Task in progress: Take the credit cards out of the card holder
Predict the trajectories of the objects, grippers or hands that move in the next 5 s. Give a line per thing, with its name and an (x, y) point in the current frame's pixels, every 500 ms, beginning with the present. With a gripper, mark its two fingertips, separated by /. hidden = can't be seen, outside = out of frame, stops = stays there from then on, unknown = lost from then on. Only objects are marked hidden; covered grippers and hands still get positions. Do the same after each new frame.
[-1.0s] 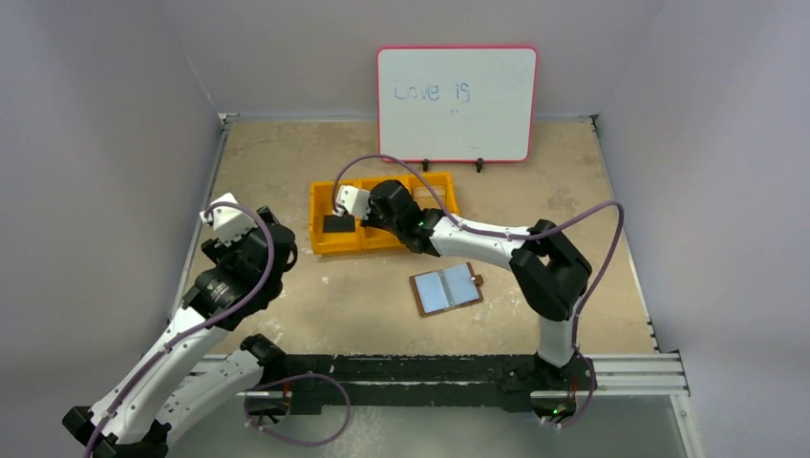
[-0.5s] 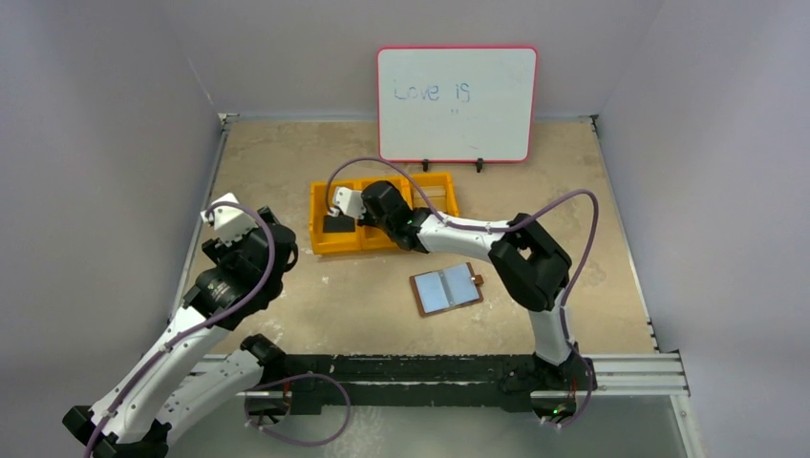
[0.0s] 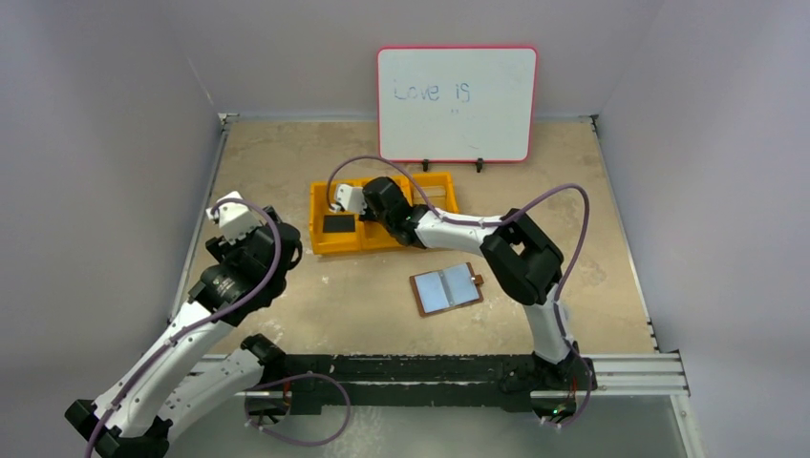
robot's left gripper: (241, 248)/(275, 229) (241, 248)/(275, 229) (242, 248)/(276, 229) (242, 248)/(276, 229) (243, 248)/(277, 229) (244, 248)/(278, 230) (257, 247)/(291, 231) (317, 257)/(350, 249) (342, 268)/(375, 262) (350, 272)/(381, 267) (382, 284)/(412, 282)
robot's right gripper: (385, 196)/(385, 196) (383, 198)/(384, 196) (380, 198)/(380, 197) (384, 203)/(384, 203) (384, 200)/(384, 197) (396, 184)/(402, 175) (420, 260)/(436, 255) (421, 298)/(443, 293) (424, 287)/(435, 285) (425, 282)/(441, 281) (462, 269)/(482, 275)

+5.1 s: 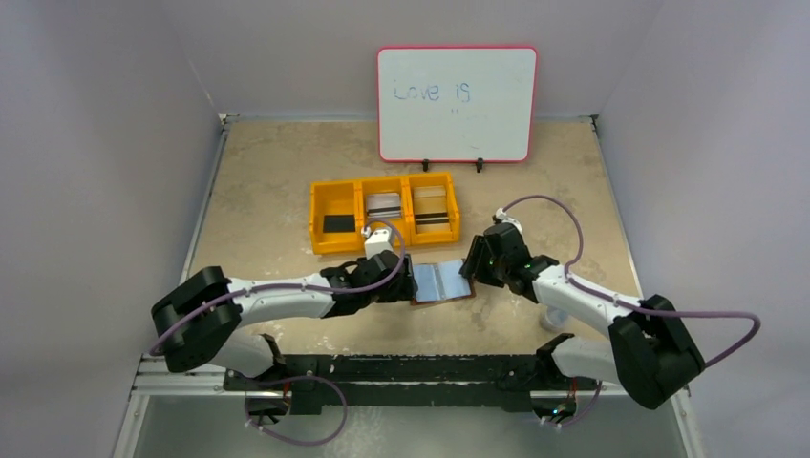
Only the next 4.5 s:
brown card holder with blue sleeves: (440, 282) (444, 282) (449, 283) (438, 282) (437, 285) (437, 286) (419, 298) stops
robot's left gripper: (389, 288)/(416, 286) (407, 287)/(425, 286) (417, 285)/(422, 285) (411, 287)/(414, 287) (392, 282)/(394, 282) (383, 275)/(387, 274) (362, 269)/(371, 267) (307, 242)/(335, 234) (236, 219)/(269, 203) (215, 230)/(249, 205)
robot's right gripper: (461, 271)/(478, 275) (455, 261)/(468, 262) (440, 274)/(449, 273) (421, 270)/(426, 270) (431, 263)/(444, 263) (450, 271)/(469, 272) (428, 277)/(444, 276) (449, 219)/(478, 220) (495, 177)/(537, 184) (509, 168)/(549, 176)

